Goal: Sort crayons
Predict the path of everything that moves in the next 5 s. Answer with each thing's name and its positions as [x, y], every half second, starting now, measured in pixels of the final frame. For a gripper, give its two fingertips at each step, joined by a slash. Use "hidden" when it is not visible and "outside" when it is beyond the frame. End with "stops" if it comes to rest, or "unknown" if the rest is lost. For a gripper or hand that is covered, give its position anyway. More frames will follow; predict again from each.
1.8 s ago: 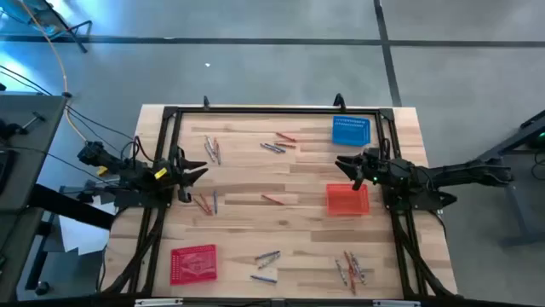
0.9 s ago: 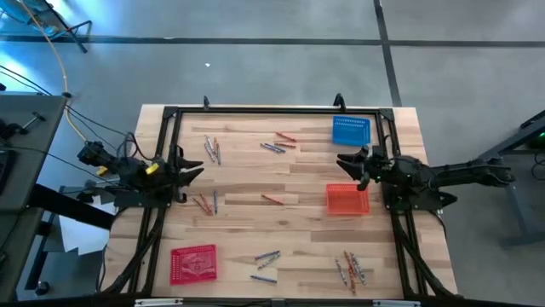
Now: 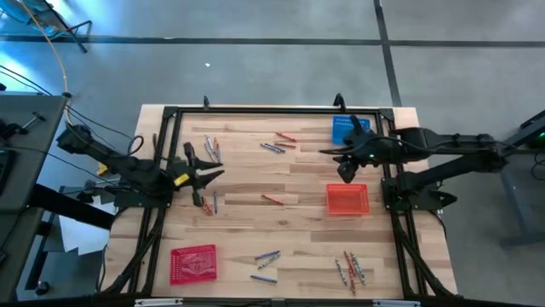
robot's left gripper: [224, 165]/[225, 170] [236, 177]/[237, 182] [237, 179]/[238, 184] [238, 185]/[239, 190] stops
robot's right gripper: [334, 159]/[339, 153] [351, 197]/[356, 191] [358, 233]/[364, 228] [351, 257]/[358, 252] [352, 257]/[358, 253] [351, 256]/[359, 253] [352, 256]/[359, 252] [351, 258]/[354, 256] [353, 257]/[353, 257] [351, 253]/[351, 253] [354, 250]/[354, 250]

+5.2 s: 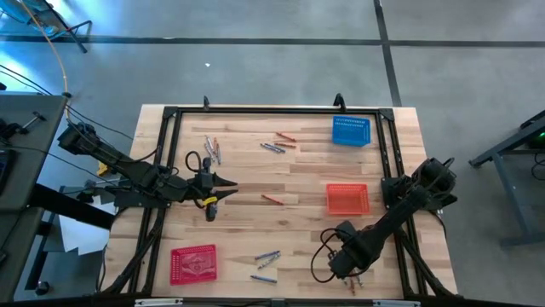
robot's right gripper: [354, 250]/[354, 250] [351, 251]/[351, 251] [355, 239]/[355, 239] [360, 224]/[360, 224] [362, 238]/[363, 238] [361, 242]/[368, 237] [362, 245]/[369, 239] [354, 245]/[359, 242] [355, 245]/[356, 244] stops

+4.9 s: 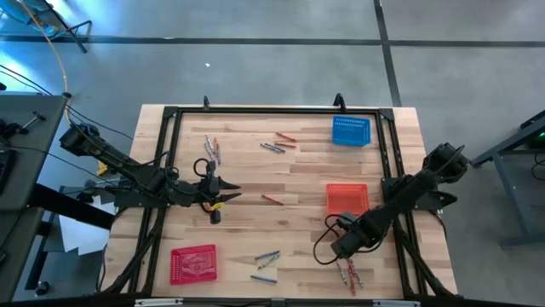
robot's right gripper: [351, 244]/[351, 244] [353, 229]/[353, 228] [350, 231]/[350, 231] [341, 251]/[345, 248] [343, 263]/[348, 259] [336, 267]/[341, 264] [338, 272]/[343, 268] [342, 269]/[343, 268] [341, 268]/[341, 268] [340, 261]/[340, 261] [354, 205]/[354, 205]

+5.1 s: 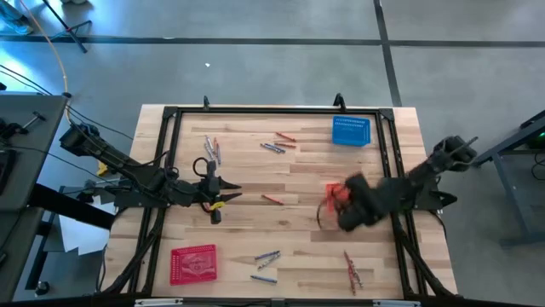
robot's left gripper: [242, 188]/[242, 193] [242, 188]/[243, 193] [247, 169]/[248, 174] stops
robot's right gripper: [357, 188]/[357, 188] [362, 127]/[362, 127] [356, 113]/[356, 113] [352, 121]/[352, 121] [349, 126]/[353, 125] [350, 132]/[354, 130] [330, 220]/[334, 217] [357, 277]/[362, 276] [362, 284]/[366, 283] [363, 277]/[368, 276] [361, 265]/[365, 264]

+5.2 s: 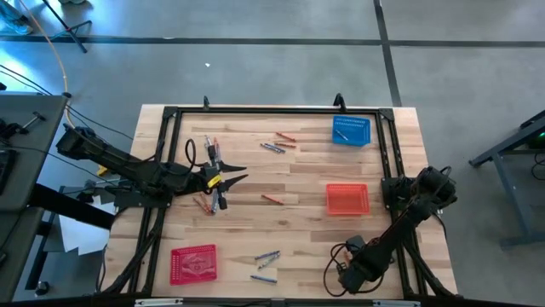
robot's right gripper: [361, 266]/[365, 265] [362, 265]/[363, 265] [364, 260]/[364, 260] [363, 212]/[363, 212] [359, 157]/[359, 157] [353, 123]/[353, 123] [355, 123]/[355, 123] [351, 125]/[351, 125] [349, 127]/[349, 127] [347, 129]/[350, 127] [345, 135]/[349, 133]

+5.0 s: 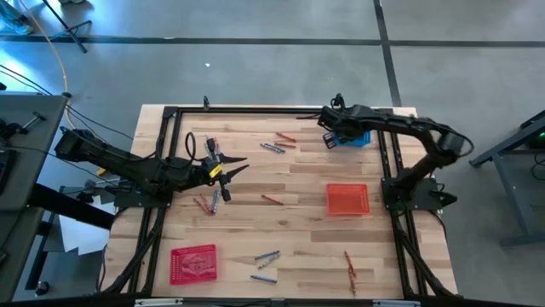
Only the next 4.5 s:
red crayon: [350, 263] hidden hidden hidden hidden hidden hidden [342, 253] [319, 235] [285, 216]
robot's left gripper: [247, 159]/[249, 164] [247, 159]/[249, 164] [247, 159]/[249, 164] [247, 159]/[249, 164] [247, 159]/[249, 164] [247, 159]/[249, 164] [247, 159]/[249, 164] [247, 160]/[249, 165] [250, 189]/[249, 194] [261, 206]/[260, 212]
robot's right gripper: [344, 136]/[348, 135] [325, 207]/[329, 205] [343, 253]/[348, 252] [345, 261]/[349, 260] [346, 260]/[350, 258] [347, 264]/[352, 263] [349, 264]/[350, 263] [349, 253]/[350, 253] [316, 221]/[316, 221] [281, 213]/[281, 213]

